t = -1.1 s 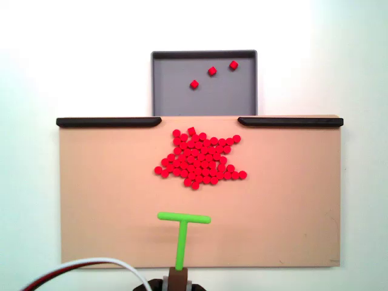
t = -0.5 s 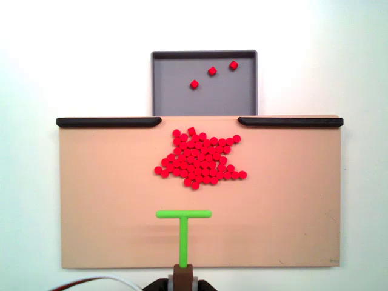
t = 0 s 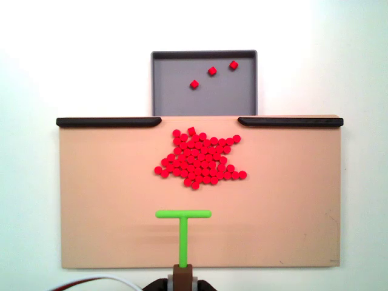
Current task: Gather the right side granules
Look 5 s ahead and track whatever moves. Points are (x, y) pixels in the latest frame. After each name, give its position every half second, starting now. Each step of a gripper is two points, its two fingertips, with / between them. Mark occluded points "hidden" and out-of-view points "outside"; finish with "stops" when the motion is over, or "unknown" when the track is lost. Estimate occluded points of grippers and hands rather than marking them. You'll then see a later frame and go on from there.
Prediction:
green T-shaped pusher with brown grip: (183, 246) (183, 246) (182, 246) (210, 239) (239, 233) (257, 222) (273, 209) (290, 197) (293, 189) (283, 190) (273, 190)
black robot gripper: (169, 277)/(196, 279) (169, 277)/(196, 279) (169, 277)/(196, 278) (206, 270)/(231, 264) (243, 264)/(266, 251) (267, 249)/(286, 233) (289, 233)/(303, 213) (310, 216)/(320, 194) (314, 208)/(323, 185) (304, 208)/(312, 184) (294, 208)/(302, 184)

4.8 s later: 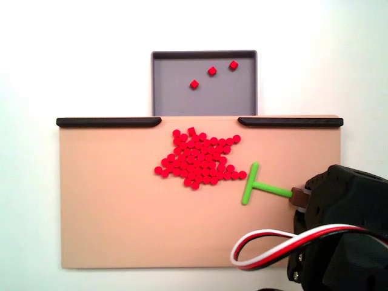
green T-shaped pusher with brown grip: (276, 191) (269, 190) (262, 189) (256, 187) (251, 186) (246, 185) (248, 192) (213, 204) (172, 249) (177, 250) (192, 249)
black robot gripper: (296, 209)/(305, 185) (289, 207)/(297, 183) (282, 205)/(290, 181) (275, 204)/(282, 180) (268, 202)/(275, 178) (261, 200)/(268, 177) (269, 211)/(277, 188) (212, 234)/(236, 224) (160, 278)/(186, 278) (164, 277)/(190, 278) (178, 276)/(204, 278)

